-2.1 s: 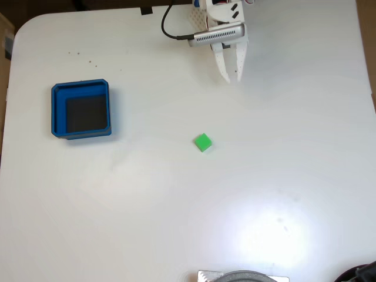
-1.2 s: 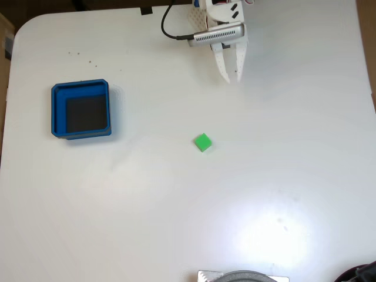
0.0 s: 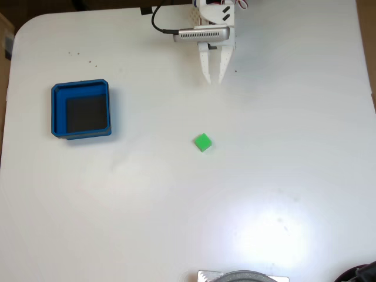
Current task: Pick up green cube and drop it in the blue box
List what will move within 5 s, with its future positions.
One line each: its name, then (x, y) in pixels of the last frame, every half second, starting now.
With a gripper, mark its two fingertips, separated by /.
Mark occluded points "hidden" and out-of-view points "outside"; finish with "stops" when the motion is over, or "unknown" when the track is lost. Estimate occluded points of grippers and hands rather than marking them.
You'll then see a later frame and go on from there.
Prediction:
gripper: (216, 84)/(214, 84) (216, 87)/(213, 87) (216, 94)/(213, 93) (208, 117)/(206, 117) (203, 124)/(201, 124) (203, 136)/(201, 136) (203, 138)/(200, 137) (203, 140)/(188, 134) (202, 150)/(187, 144) (212, 151)/(196, 145) (212, 151)/(196, 145)

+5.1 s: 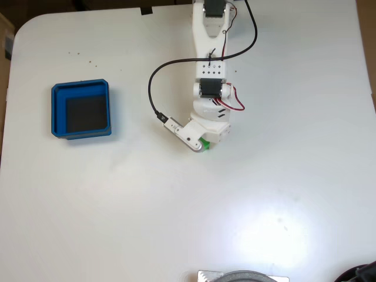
green cube: (203, 142) (203, 142) (202, 143) (202, 143) (201, 145) (201, 144) (185, 136) (156, 128) (105, 99) (86, 96) (78, 102)
gripper: (211, 151)/(196, 145) (211, 151)/(196, 145) (211, 155)/(196, 149) (211, 155)/(197, 150) (210, 155)/(204, 153) (207, 155)/(201, 153) (191, 145)/(184, 143) (165, 139)/(158, 137) (101, 108)/(96, 104) (85, 99)/(81, 94) (78, 112)/(74, 108)

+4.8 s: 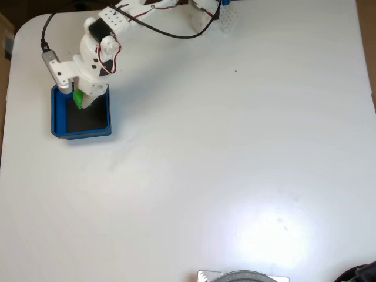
green cube: (81, 99) (76, 103) (75, 106) (81, 119) stops
gripper: (80, 108)/(76, 104) (73, 111)/(69, 107) (73, 111)/(68, 106) (73, 112)/(67, 105) (71, 108)/(66, 101) (86, 95)/(80, 88) (80, 69)/(74, 61) (79, 43)/(72, 35) (103, 40)/(95, 32) (119, 46)/(112, 38) (139, 57)/(131, 50)

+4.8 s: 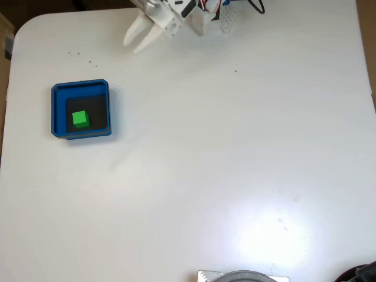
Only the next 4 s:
gripper: (131, 52)/(123, 45) (147, 63)/(139, 57) (182, 79)/(172, 76) (218, 84)/(207, 84) (230, 83)/(223, 83) (237, 81)/(232, 82) stops

